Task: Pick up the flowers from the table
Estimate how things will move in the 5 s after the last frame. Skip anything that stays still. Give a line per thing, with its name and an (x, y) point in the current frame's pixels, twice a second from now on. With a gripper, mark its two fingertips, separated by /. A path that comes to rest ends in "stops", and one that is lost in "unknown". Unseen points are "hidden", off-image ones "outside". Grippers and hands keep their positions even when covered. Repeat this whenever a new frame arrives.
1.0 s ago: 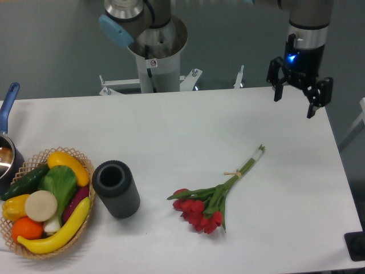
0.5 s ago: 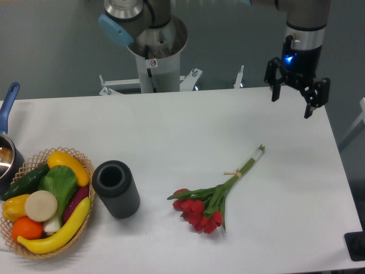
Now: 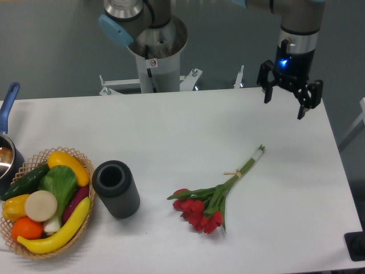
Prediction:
bouquet of red tulips: (213, 195) (213, 195) (213, 195) (213, 195) (213, 195) (213, 195) (213, 195) (214, 196) (216, 197) (223, 200) (241, 189)
gripper: (299, 116)/(268, 102) (276, 140)/(245, 125) (259, 165)/(230, 150) (246, 182)/(220, 165) (240, 187)/(216, 170) (239, 191)/(215, 173) (236, 196)/(212, 177) (229, 193)/(216, 183) (227, 191)/(220, 186) (236, 194)/(230, 190) (250, 190)/(243, 185)

